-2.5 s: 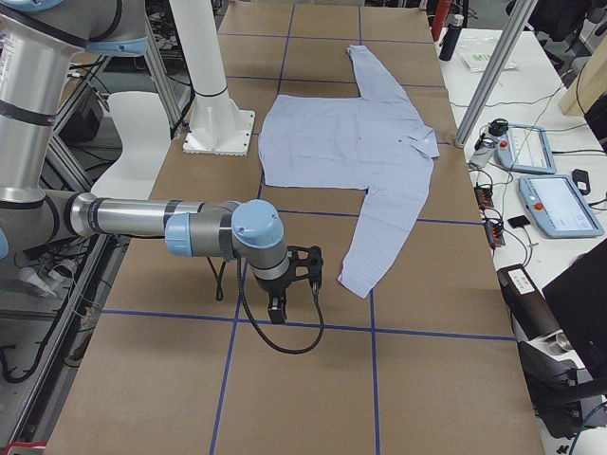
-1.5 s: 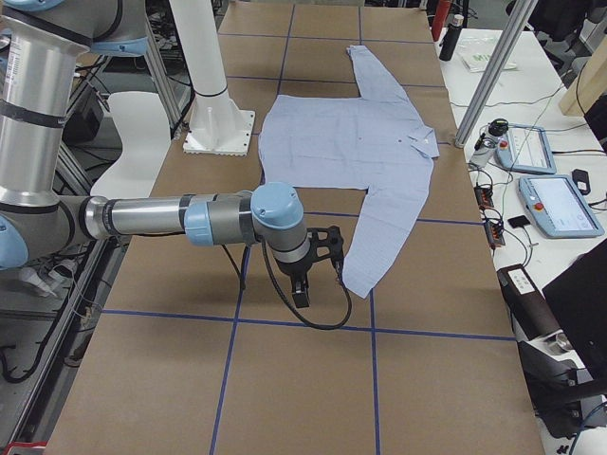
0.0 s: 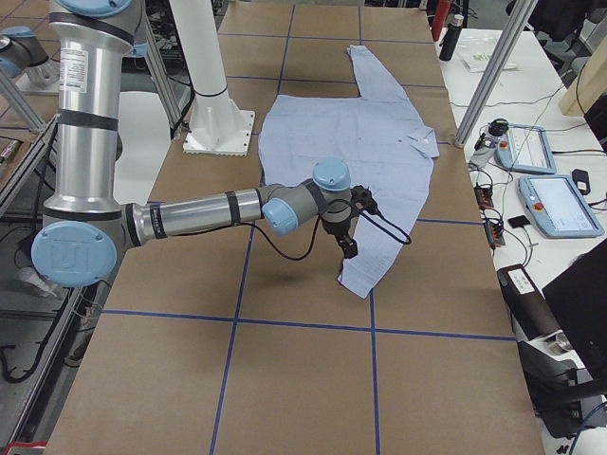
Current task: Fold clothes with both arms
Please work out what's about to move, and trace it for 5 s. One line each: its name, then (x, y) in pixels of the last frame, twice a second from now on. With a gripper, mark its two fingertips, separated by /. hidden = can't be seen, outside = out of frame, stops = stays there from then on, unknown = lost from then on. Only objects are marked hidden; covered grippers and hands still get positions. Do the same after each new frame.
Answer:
light blue long-sleeved shirt: (358, 156) (358, 156) (358, 156) (358, 156) (358, 156) (358, 154) (357, 150) (357, 147) (355, 143) (352, 139) (351, 136)
robot's right gripper: (331, 234)/(347, 256) (335, 244)/(352, 264) (339, 261)/(357, 279) (337, 267)/(354, 285) (337, 270)/(352, 286) (342, 275)/(348, 281) (350, 262)/(351, 263) (373, 201)/(373, 201) (378, 147)/(378, 148) (379, 118)/(379, 118) (375, 106)/(376, 107)

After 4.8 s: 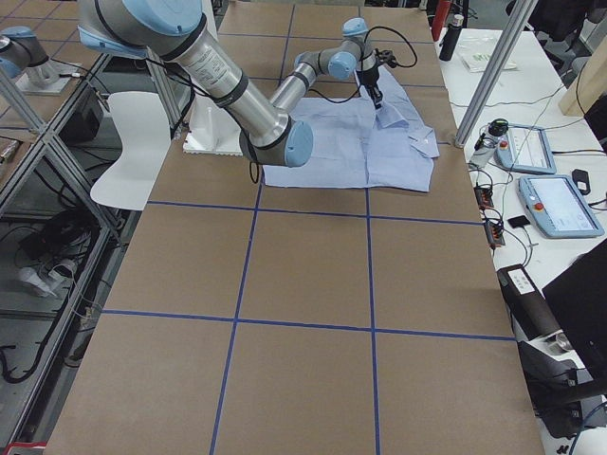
robot's right gripper: (378, 108)/(378, 109) (371, 90)/(373, 96) (376, 92)/(378, 105) (384, 113)/(387, 131) (380, 131)/(383, 147) (379, 133)/(382, 146) (378, 132)/(380, 141) (377, 133)/(379, 142) (378, 135)/(379, 136) (380, 123)/(380, 123) (381, 109)/(381, 109)

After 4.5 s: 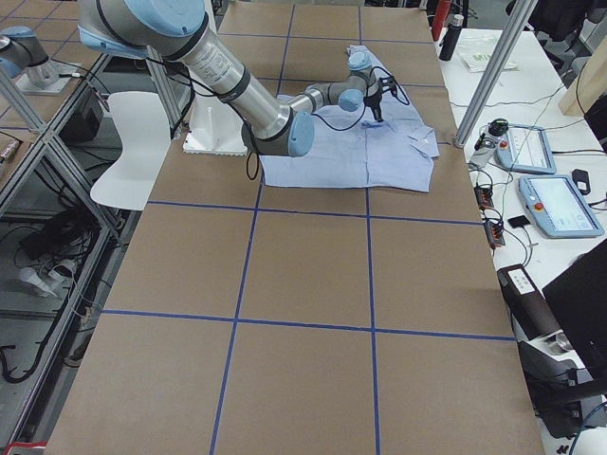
robot's left gripper: outside outside outside outside outside (365, 2)/(359, 9) (362, 12)/(359, 17) (358, 23)/(357, 26) (355, 35)/(355, 40) (353, 42)/(353, 47) (352, 45)/(351, 50)
robot's right gripper: (380, 122)/(380, 122) (381, 108)/(381, 109) (380, 90)/(380, 95) (384, 79)/(384, 92) (401, 83)/(402, 97) (405, 112)/(411, 129) (397, 153)/(407, 174) (379, 188)/(389, 214) (374, 193)/(383, 219) stops

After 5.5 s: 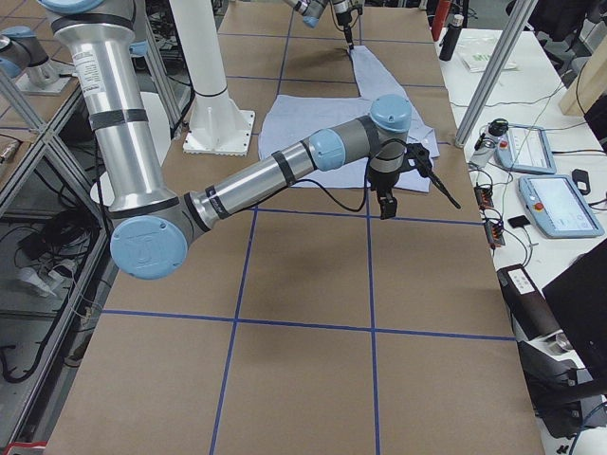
robot's left gripper: (352, 48)/(351, 50) (351, 49)/(351, 49) (352, 49)/(352, 49) (361, 45)/(361, 45) (372, 53)/(372, 53) (374, 64)/(374, 64) (383, 78)/(383, 78) (378, 103)/(378, 104) (373, 125)/(374, 126) (365, 126)/(373, 133) (360, 120)/(366, 129)
robot's right gripper: (374, 191)/(384, 217) (374, 190)/(384, 217) (374, 190)/(384, 217) (374, 191)/(383, 217) (374, 191)/(383, 217) (374, 191)/(383, 217) (374, 190)/(383, 216) (373, 189)/(383, 215) (373, 189)/(383, 215) (373, 188)/(382, 214) (364, 167)/(369, 192)

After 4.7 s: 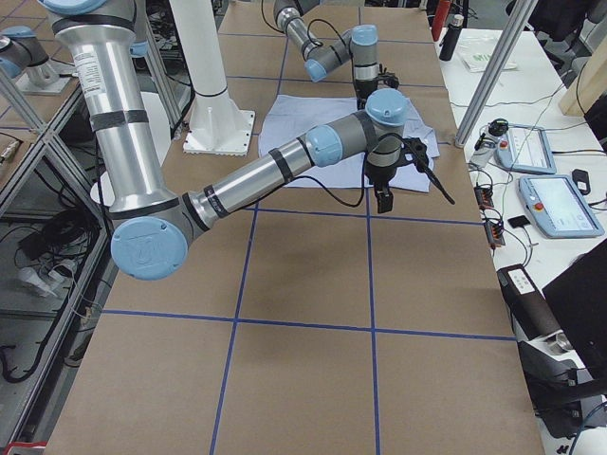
robot's left gripper: (363, 125)/(371, 133) (354, 113)/(359, 121) (324, 85)/(324, 91) (304, 73)/(302, 79) (289, 79)/(288, 86) (284, 87)/(283, 94) (283, 92)/(283, 97) stops
robot's right gripper: (372, 184)/(381, 211) (354, 154)/(357, 177) (324, 139)/(323, 160) (293, 141)/(290, 160) (281, 155)/(278, 175) stops

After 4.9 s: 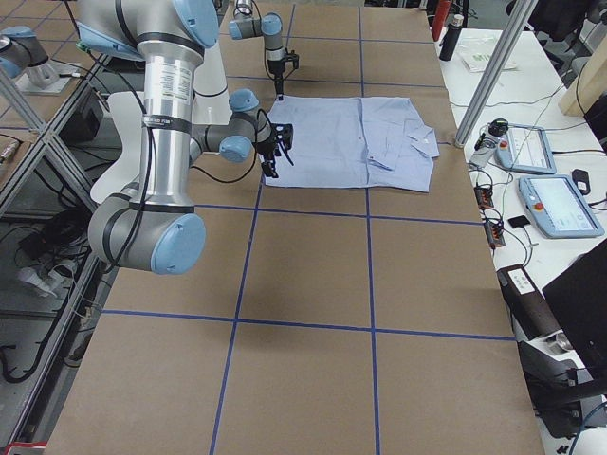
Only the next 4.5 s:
robot's right gripper: (279, 157)/(276, 177) (279, 157)/(276, 177) (279, 157)/(276, 177) (279, 157)/(276, 177) (278, 157)/(276, 177) (277, 162)/(274, 182) (275, 165)/(271, 185) (270, 171)/(266, 187) (269, 177)/(266, 187) (269, 178)/(267, 186)

